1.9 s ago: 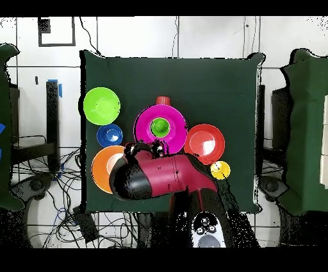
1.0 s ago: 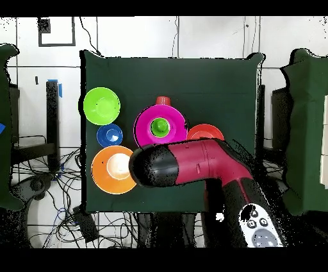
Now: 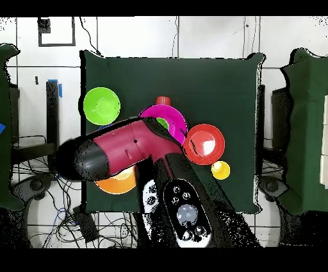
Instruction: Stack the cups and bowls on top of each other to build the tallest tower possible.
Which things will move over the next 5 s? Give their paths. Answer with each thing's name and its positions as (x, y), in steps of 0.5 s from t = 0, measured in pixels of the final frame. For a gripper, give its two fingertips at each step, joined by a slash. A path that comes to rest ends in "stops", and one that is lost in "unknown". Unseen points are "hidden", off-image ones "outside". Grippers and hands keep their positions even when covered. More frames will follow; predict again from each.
gripper: (108, 145)/(119, 139) (82, 145)/(93, 140) (75, 143)/(86, 139) (83, 135)/(93, 131) (91, 133)/(101, 130) (96, 131)/(106, 128) (97, 133)/(107, 129) (98, 135)/(108, 131) (100, 136)/(109, 133) (99, 138)/(108, 134) (98, 139)/(107, 135)

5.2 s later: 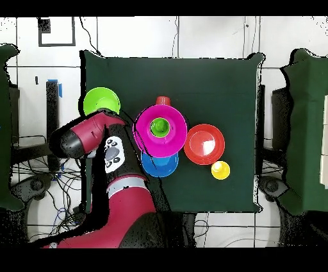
gripper: (98, 138)/(107, 134) (96, 136)/(105, 132) (97, 136)/(106, 132) (99, 137)/(108, 133) (98, 135)/(107, 132) (98, 135)/(107, 132) (96, 137)/(105, 133) (95, 138)/(104, 134) (96, 140)/(104, 136) (96, 143)/(104, 139) (94, 146)/(102, 142)

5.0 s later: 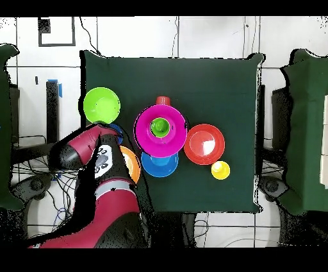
gripper: (94, 146)/(102, 142) (93, 146)/(101, 141) (91, 144)/(100, 140) (93, 146)/(101, 141) (92, 144)/(101, 140) (94, 142)/(102, 138) (100, 140)/(100, 139) stops

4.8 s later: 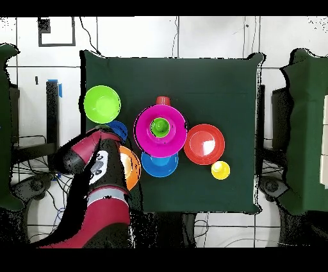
dark blue cup: (115, 133) (116, 132) (115, 131) (111, 127) (108, 123) (102, 118) (105, 113) (107, 103) hidden hidden hidden
gripper: (101, 138)/(101, 138) (101, 136)/(101, 136) (99, 133)/(99, 133) (94, 129)/(94, 129) (88, 125)/(88, 125) (81, 121)/(81, 121) (86, 113)/(86, 113) (89, 97)/(89, 97) (91, 86)/(91, 86) (98, 78)/(98, 78) (109, 77)/(109, 77)

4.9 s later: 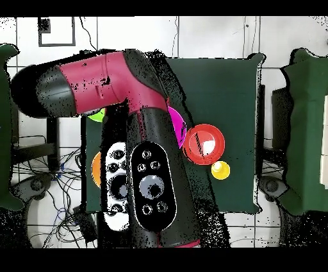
gripper: (103, 77)/(103, 77) (110, 77)/(110, 77) (115, 73)/(115, 73) (122, 71)/(122, 71) (128, 79)/(128, 79) (134, 87)/(134, 87) (138, 90)/(138, 90) (139, 91)/(139, 91) (140, 92)/(140, 92) (146, 95)/(146, 95) (146, 94)/(146, 94)

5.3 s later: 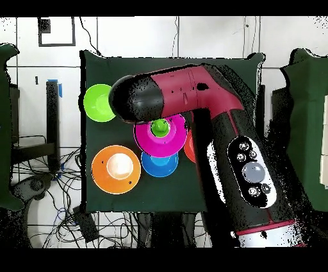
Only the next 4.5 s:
gripper: (147, 94)/(147, 94) (149, 95)/(149, 95) (148, 95)/(148, 95) (145, 96)/(145, 96) (142, 98)/(142, 98) (144, 99)/(144, 99) (151, 100)/(151, 100) (154, 102)/(154, 102) stops

